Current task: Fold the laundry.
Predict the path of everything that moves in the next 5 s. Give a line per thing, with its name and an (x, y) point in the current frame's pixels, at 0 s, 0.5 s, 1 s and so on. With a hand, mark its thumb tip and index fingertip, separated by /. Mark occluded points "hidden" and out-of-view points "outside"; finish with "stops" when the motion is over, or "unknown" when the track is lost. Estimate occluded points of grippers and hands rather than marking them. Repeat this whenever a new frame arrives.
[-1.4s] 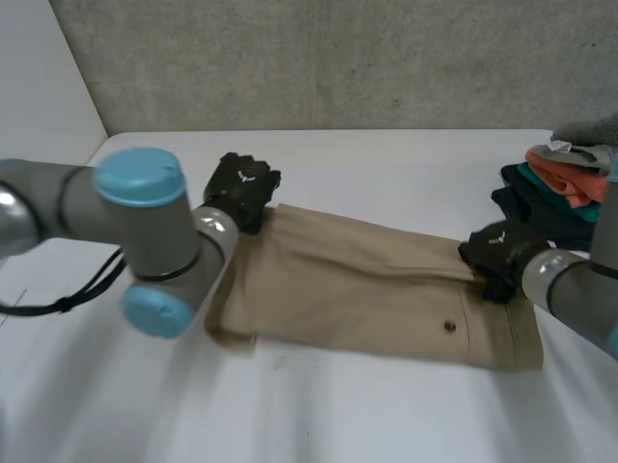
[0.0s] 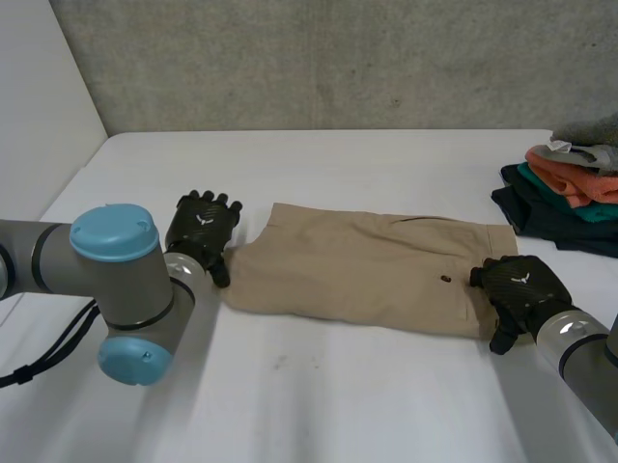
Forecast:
tan shorts: (372, 270) (375, 269) (362, 277) (315, 274) (315, 276) (316, 278) (316, 279) (316, 279) (316, 278) (316, 278) (316, 266)
left black-gloved robot hand: (223, 283)/(238, 205) (213, 285)/(235, 202) (188, 272)/(207, 182) (155, 264)/(170, 174) (204, 261)/(227, 172) (253, 258)/(284, 171) (286, 268)/(344, 178) (294, 276)/(368, 182) stops
right black-gloved robot hand: (497, 349)/(473, 280) (494, 322)/(487, 283) (488, 256)/(460, 222) (275, 328)/(207, 280) (324, 303)/(273, 238) (373, 279)/(340, 197) (362, 317)/(336, 232) (338, 340)/(312, 265) (332, 325)/(307, 261) (326, 310)/(302, 256) (325, 284)/(305, 240)

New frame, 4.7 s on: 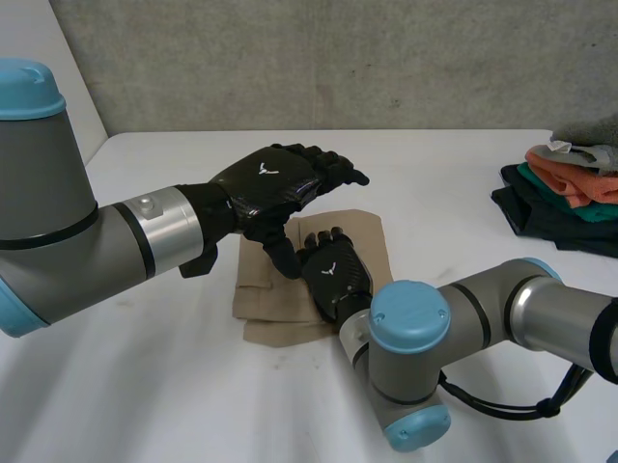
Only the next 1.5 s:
tan shorts: (316, 278) (316, 255) (338, 240) (355, 236)
left black-gloved robot hand: (294, 275)/(366, 181) (293, 273)/(365, 179) (287, 263)/(357, 168) (284, 258)/(352, 161)
right black-gloved robot hand: (323, 304)/(299, 255) (329, 268)/(311, 231) (366, 246)/(350, 211) (389, 239)/(373, 202)

